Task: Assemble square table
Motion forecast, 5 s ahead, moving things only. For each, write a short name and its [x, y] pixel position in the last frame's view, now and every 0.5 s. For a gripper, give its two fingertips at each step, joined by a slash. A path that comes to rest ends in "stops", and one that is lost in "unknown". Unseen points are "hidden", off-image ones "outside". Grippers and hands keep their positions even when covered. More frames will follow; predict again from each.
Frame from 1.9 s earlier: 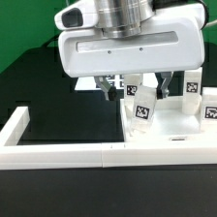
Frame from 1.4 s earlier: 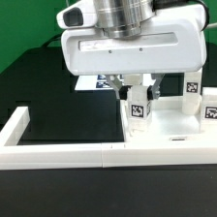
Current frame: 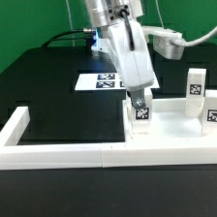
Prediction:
gripper: [133, 97]/[142, 105] [127, 101]/[159, 106] [119, 106]/[162, 103] [132, 105]/[150, 105] [135, 105]/[146, 108] [137, 104]/[142, 109] [127, 103]/[162, 106] [122, 107]/[164, 103] [131, 106]/[150, 106] [134, 105]/[144, 109] [137, 104]/[144, 110]

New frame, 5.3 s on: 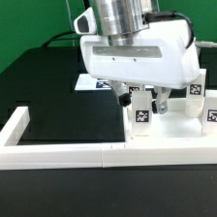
gripper: [127, 106]/[157, 111] [123, 108]/[165, 108] [131, 109]/[155, 109] [133, 108]/[150, 110] [138, 105]/[143, 112] [133, 104]/[153, 114] [124, 106]/[161, 111] [122, 111]/[162, 109] [130, 109]/[149, 111] [129, 107]/[138, 112] [131, 106]/[135, 112]

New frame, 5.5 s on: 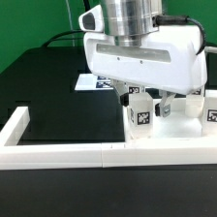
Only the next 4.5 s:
gripper: [128, 105]/[159, 114] [123, 111]/[166, 111] [128, 111]/[159, 110] [131, 110]/[149, 112] [133, 106]/[140, 112] [135, 106]/[134, 114] [138, 106]/[132, 113] [140, 105]/[129, 114] [154, 84]/[137, 99] [166, 67]/[150, 80]

